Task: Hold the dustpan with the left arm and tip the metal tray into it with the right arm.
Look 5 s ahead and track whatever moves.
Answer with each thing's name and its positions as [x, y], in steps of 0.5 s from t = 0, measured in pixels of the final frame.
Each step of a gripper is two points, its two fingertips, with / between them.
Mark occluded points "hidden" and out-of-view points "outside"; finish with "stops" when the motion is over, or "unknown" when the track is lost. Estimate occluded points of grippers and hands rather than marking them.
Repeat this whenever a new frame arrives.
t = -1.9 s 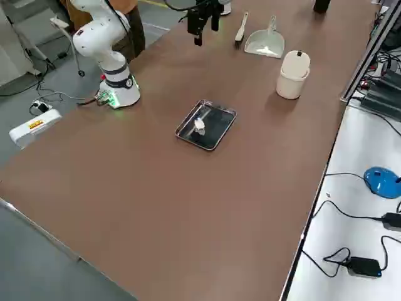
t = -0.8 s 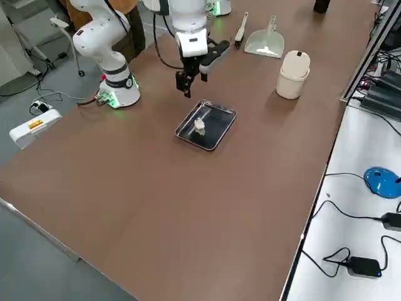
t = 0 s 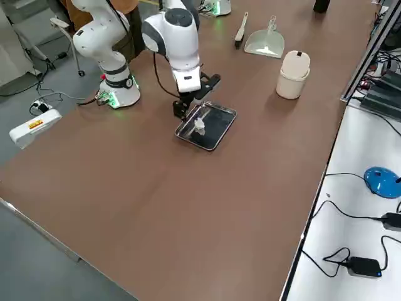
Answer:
metal tray: [206, 125] [206, 125] [206, 125] [206, 125] [206, 125] [207, 125] [211, 123] [216, 120] [223, 108] [231, 96] [239, 83]
pale green dustpan: [265, 41] [265, 41] [265, 41] [265, 41] [265, 41] [265, 41] [265, 41] [264, 41] [262, 44] [259, 46] [257, 48]
left gripper: [184, 121]/[199, 106] [185, 132]/[199, 116] [186, 142]/[200, 127] [187, 148]/[199, 134] [190, 145]/[197, 136] [193, 143]/[195, 139] [195, 140]/[197, 137] [199, 135]/[200, 132] [207, 124]/[209, 121] [216, 113]/[218, 110] [225, 102]/[227, 99]
right gripper: outside outside outside [274, 14]/[288, 16] [268, 22]/[281, 24] [266, 26]/[277, 28] [268, 27]/[276, 28] [269, 27]/[274, 28] [267, 29]/[271, 30] [264, 31]/[269, 32] [262, 33]/[266, 34]

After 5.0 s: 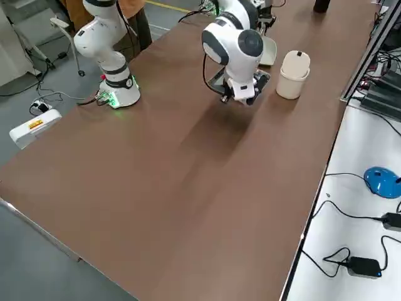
metal tray: [239, 83] [237, 72] [234, 61] [233, 57] [234, 51] [234, 46] [238, 44] [242, 43] [244, 48] [240, 58] [226, 76]
pale green dustpan: [257, 48] [248, 55] [239, 63] [240, 65] [240, 65] [241, 65] [241, 65] [241, 65] [241, 65] [242, 65] [245, 58]
crumpled white paper: hidden hidden hidden [247, 55] hidden hidden hidden [245, 66] [246, 67] hidden hidden
left gripper: [225, 102]/[227, 99] [225, 86]/[227, 83] [224, 70]/[227, 67] [226, 61]/[228, 59] [228, 49]/[230, 47] [230, 37]/[232, 35] [234, 33]/[236, 31] [238, 31]/[241, 29] [241, 38]/[243, 35] [233, 56]/[235, 54] [211, 83]/[213, 80]
right gripper: [262, 33]/[266, 34] [254, 40]/[258, 40] [246, 46]/[250, 47] [246, 48]/[251, 49] [246, 48]/[251, 49] [246, 48]/[251, 49] [246, 48]/[251, 49] [246, 48]/[251, 49] [246, 48]/[251, 49] [247, 48]/[251, 48] [250, 40]/[254, 41]

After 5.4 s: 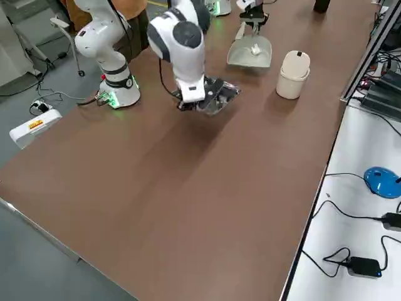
metal tray: [208, 95] [208, 113] [207, 124] [206, 126] stops
pale green dustpan: [250, 50] [265, 32] [280, 19] [295, 13] [308, 8] [313, 11] [316, 15] [317, 18] [319, 18] [322, 18] [324, 18]
crumpled white paper: [256, 50] [270, 33] [284, 20] [297, 14] [308, 9] [312, 10] [310, 18] [301, 33] [300, 35] [302, 35] [305, 36]
left gripper: [185, 108]/[188, 105] [187, 125]/[189, 122] [187, 137]/[191, 133] [185, 141]/[194, 132] [184, 143]/[197, 130] [187, 140]/[202, 125] [195, 117]/[209, 102] [208, 66]/[222, 51] [210, 54]/[224, 39] [209, 53]/[223, 38] [207, 53]/[221, 38]
right gripper: [254, 31]/[258, 31] [267, 13]/[271, 14] [275, 3]/[279, 4] outside outside outside outside outside outside outside outside

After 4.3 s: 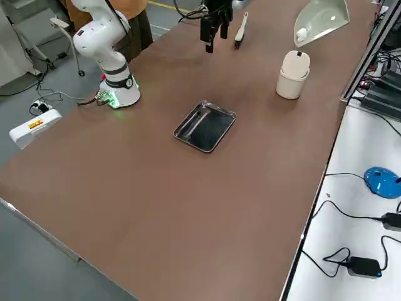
pale green dustpan: [321, 18] [323, 18] [324, 19] [323, 23] [318, 20] [313, 15] [299, 19] [283, 24] [270, 30] [267, 35] [264, 41]
right gripper: outside outside outside outside outside outside outside outside [278, 12]/[283, 13] [274, 18]/[279, 19] [271, 24]/[276, 26]

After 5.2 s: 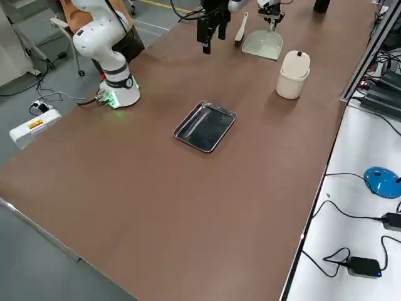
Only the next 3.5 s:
right gripper: [270, 27]/[274, 28] [270, 18]/[284, 18] outside outside outside outside outside outside

